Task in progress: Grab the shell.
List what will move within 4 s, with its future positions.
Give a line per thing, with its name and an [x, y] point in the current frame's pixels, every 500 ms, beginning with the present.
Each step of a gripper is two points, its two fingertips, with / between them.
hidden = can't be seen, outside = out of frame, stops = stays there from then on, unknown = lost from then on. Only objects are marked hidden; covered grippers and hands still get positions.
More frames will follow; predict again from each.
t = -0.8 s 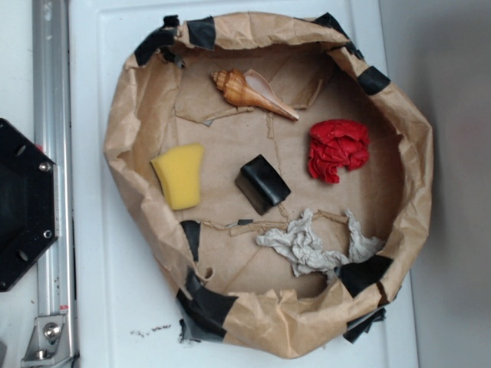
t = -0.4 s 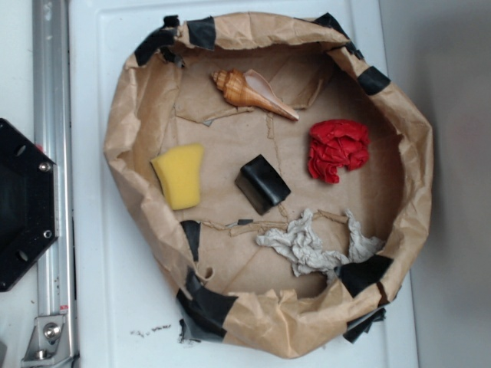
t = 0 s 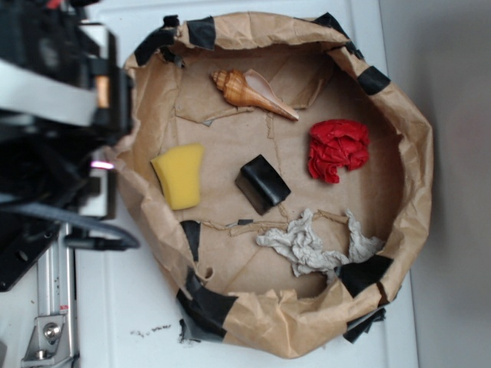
orange spiral seashell: [252, 93] [252, 93] [252, 93] hidden hidden hidden [232, 67] stops
yellow sponge: [179, 176] hidden hidden hidden [184, 149] [187, 149] [191, 149] [193, 149] [195, 149]
brown paper bin with black tape: [269, 182] [272, 182] [273, 181] [272, 180] [271, 178] [272, 177] [273, 176] stops
black robot gripper: [101, 115]/[98, 188] [178, 121]/[161, 179] [224, 116]/[200, 165] [227, 97]/[201, 146] [230, 78]/[202, 126] [232, 70]/[203, 119] [232, 70]/[204, 120] [233, 67]/[206, 115] [234, 61]/[210, 107]

